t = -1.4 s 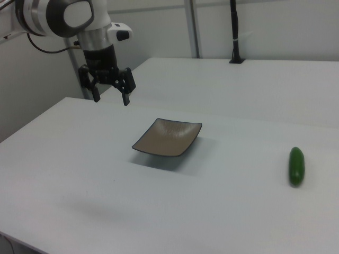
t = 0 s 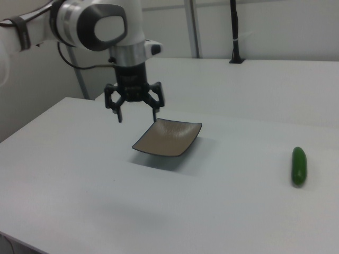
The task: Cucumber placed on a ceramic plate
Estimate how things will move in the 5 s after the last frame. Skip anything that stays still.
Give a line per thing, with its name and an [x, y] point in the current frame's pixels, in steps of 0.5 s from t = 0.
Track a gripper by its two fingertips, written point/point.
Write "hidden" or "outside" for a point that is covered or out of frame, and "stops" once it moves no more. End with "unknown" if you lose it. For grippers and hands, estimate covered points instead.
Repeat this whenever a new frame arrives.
green cucumber: [299, 166] [299, 166] [299, 166] [299, 166] [299, 166] [298, 166] [300, 163] [302, 158] [269, 139] [220, 115] [183, 102]
gripper: [154, 120]/[122, 121] [208, 122]/[177, 124] [258, 121]/[229, 123] [292, 144]/[263, 144] [312, 166]/[284, 164] [317, 171]/[290, 167] [312, 172]/[298, 169] [311, 170]/[298, 168] [292, 143]/[278, 141] [228, 105]/[215, 104] [179, 105]/[169, 103]

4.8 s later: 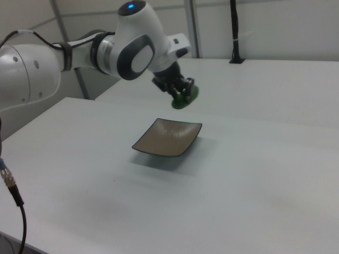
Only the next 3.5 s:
green cucumber: [185, 97] [176, 112] [168, 127] [169, 132] [170, 137] [171, 139] [169, 139] [166, 139]
gripper: [190, 101]/[179, 99] [169, 116]/[159, 114] [171, 130]/[162, 128] [170, 134]/[161, 132] [174, 135]/[157, 132] [166, 122]/[146, 117] [134, 103]/[112, 97] [118, 106]/[96, 99]

